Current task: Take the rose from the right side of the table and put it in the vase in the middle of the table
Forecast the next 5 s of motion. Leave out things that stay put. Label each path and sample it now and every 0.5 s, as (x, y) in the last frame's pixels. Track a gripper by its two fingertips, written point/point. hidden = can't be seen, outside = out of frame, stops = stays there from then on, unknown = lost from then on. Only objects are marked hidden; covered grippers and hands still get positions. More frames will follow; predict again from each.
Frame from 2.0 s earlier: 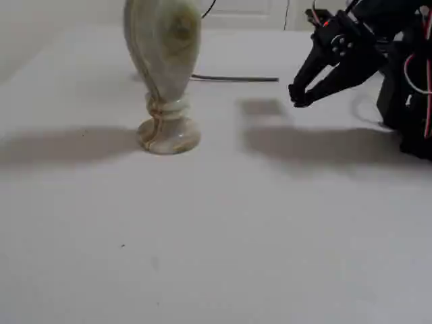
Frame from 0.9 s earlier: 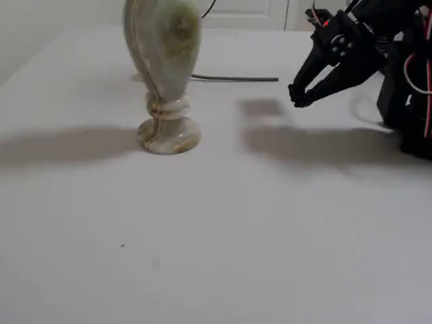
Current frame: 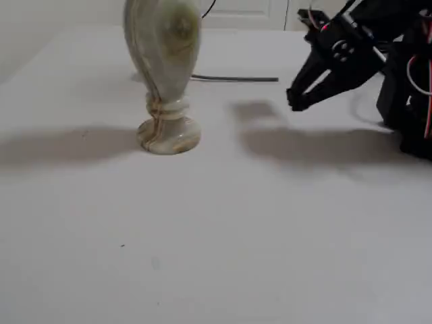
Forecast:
rose with green stem: (208, 76) (208, 76) (208, 76) (208, 76) (211, 78) (215, 82) (201, 40) hidden hidden hidden hidden
black robot gripper: (290, 103)/(293, 109) (245, 24)/(246, 26) (200, 31)/(204, 37) (191, 82)/(198, 87) (185, 88)/(190, 91) (189, 91)/(192, 94) (182, 34)/(186, 37) outside outside outside outside

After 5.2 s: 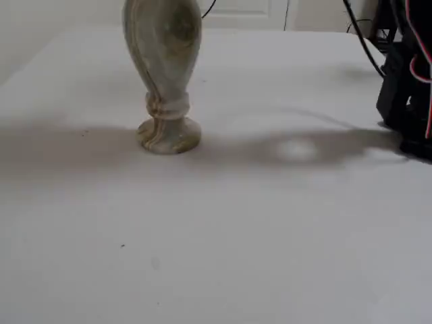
black robot gripper: outside outside outside outside (306, 32)/(308, 39) (290, 99)/(294, 105) stops

